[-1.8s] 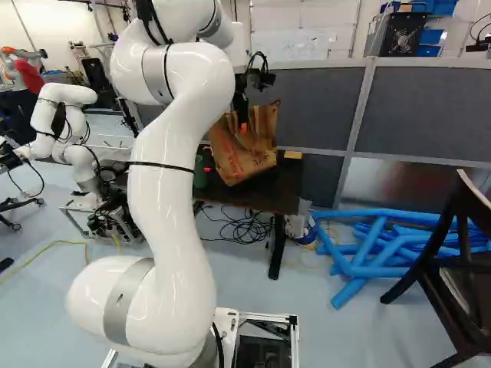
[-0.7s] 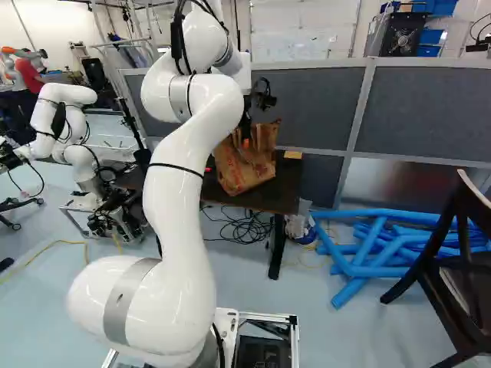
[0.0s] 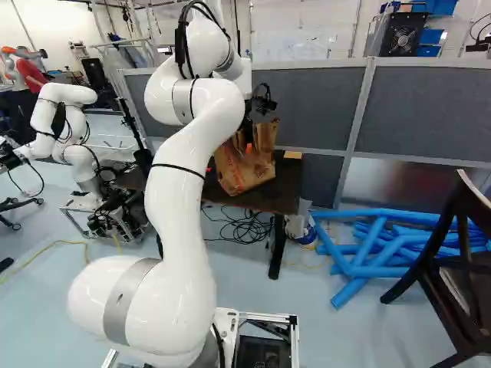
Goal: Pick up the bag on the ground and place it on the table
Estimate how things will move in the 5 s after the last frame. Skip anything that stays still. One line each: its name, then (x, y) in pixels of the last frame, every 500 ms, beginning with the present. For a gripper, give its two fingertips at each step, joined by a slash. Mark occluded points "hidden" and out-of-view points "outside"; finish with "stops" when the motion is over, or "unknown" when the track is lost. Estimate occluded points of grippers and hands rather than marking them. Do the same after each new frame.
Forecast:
brown paper bag: (245, 158) (245, 158) (245, 158) (245, 158) (245, 158) (245, 158) (245, 156) (246, 153) (246, 149) (249, 145) (251, 141)
black gripper with orange fingertips: (244, 149)/(249, 153) (239, 144)/(251, 149) (236, 136)/(251, 144) (234, 132)/(248, 140) (232, 130)/(246, 138) stops

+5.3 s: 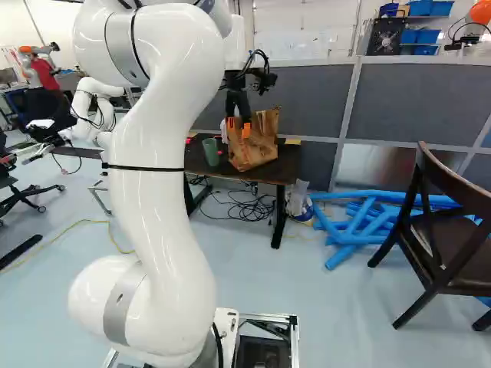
black gripper with orange fingertips: (231, 130)/(245, 138) (231, 131)/(245, 139) (231, 132)/(246, 141) (230, 136)/(247, 145) (228, 140)/(249, 150) (226, 143)/(251, 155) (225, 149)/(252, 161) (223, 157)/(251, 166) (222, 164)/(249, 171) (221, 169)/(248, 174) (220, 174)/(247, 178)

